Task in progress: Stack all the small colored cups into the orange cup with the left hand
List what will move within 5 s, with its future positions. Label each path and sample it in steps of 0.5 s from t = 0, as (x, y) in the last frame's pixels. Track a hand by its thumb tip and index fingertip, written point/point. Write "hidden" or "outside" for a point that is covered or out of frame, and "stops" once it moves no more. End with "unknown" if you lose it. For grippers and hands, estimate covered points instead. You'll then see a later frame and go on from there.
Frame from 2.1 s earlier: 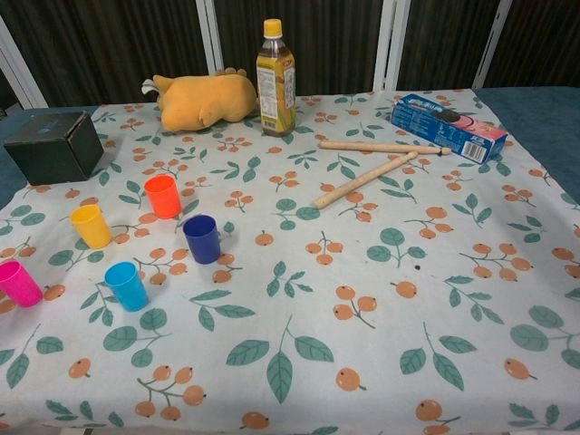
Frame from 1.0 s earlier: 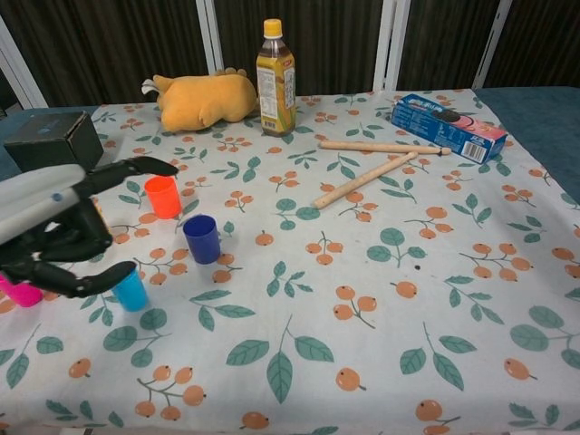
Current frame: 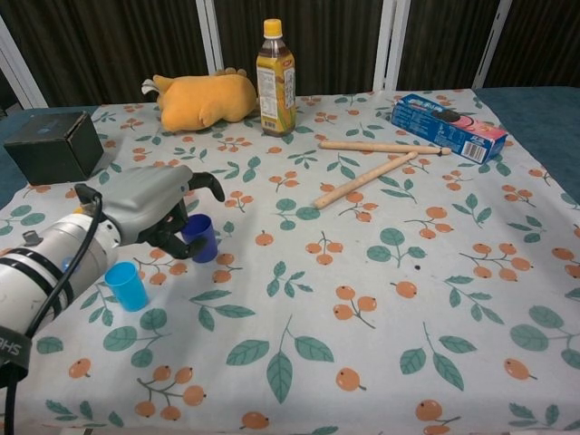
dark blue cup: (199, 238) (196, 237) (192, 223) (181, 167) (163, 166) (159, 180) (163, 195) stops
yellow cup: (91, 227) hidden hidden (91, 227) (91, 227) (91, 227) (91, 227) (90, 226) (90, 226) (114, 169) (151, 164)
left robot hand: (205, 240)/(222, 199) (194, 246)/(209, 210) (187, 233)/(199, 202) (176, 177)/(186, 146) (156, 177)/(168, 147) (148, 187)/(164, 144) (125, 204)/(147, 151) (90, 220)/(111, 188) (85, 228)/(100, 208) (109, 173)/(119, 151) (148, 167)/(156, 145)

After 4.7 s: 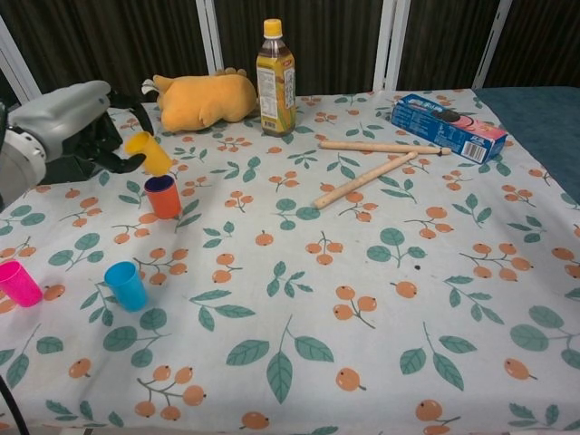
yellow cup: (149, 154) (153, 170) (159, 185) (163, 194) stops
light blue cup: (127, 286) (127, 286) (127, 286) (127, 286) (127, 286) (127, 286) (127, 277) (142, 219) (171, 166) (175, 153) (157, 165)
left robot hand: (144, 157)/(151, 135) (150, 174)/(159, 152) (152, 192)/(167, 149) (121, 246)/(156, 165) (90, 311)/(136, 230) (108, 308)/(140, 256) (114, 292)/(136, 260) (133, 231)/(145, 202) (165, 178)/(170, 148) (170, 164)/(172, 135) (150, 175)/(154, 147)

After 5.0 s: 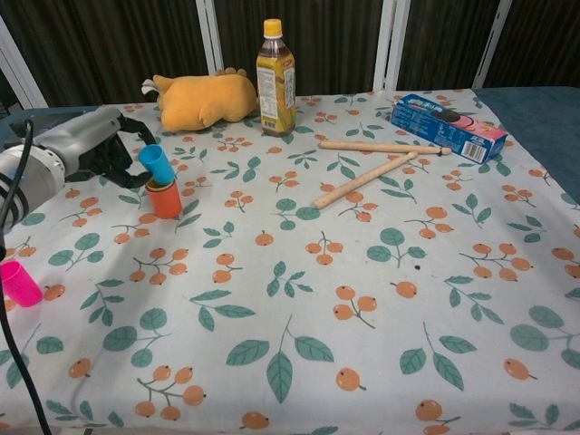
light blue cup: (157, 165) (161, 182) (163, 193) stops
pink cup: (18, 284) (18, 284) (18, 284) (18, 284) (18, 284) (18, 284) (19, 282) (60, 190) (128, 169) (165, 159) (161, 175)
left robot hand: (150, 175)/(154, 147) (148, 186)/(160, 138) (79, 208)/(105, 136) (17, 269)/(56, 204) (13, 284)/(49, 236) (10, 290)/(36, 263) (14, 287)/(31, 268) (54, 196)/(62, 169) (127, 173)/(134, 153) (167, 162)/(173, 147) (158, 172)/(167, 149)

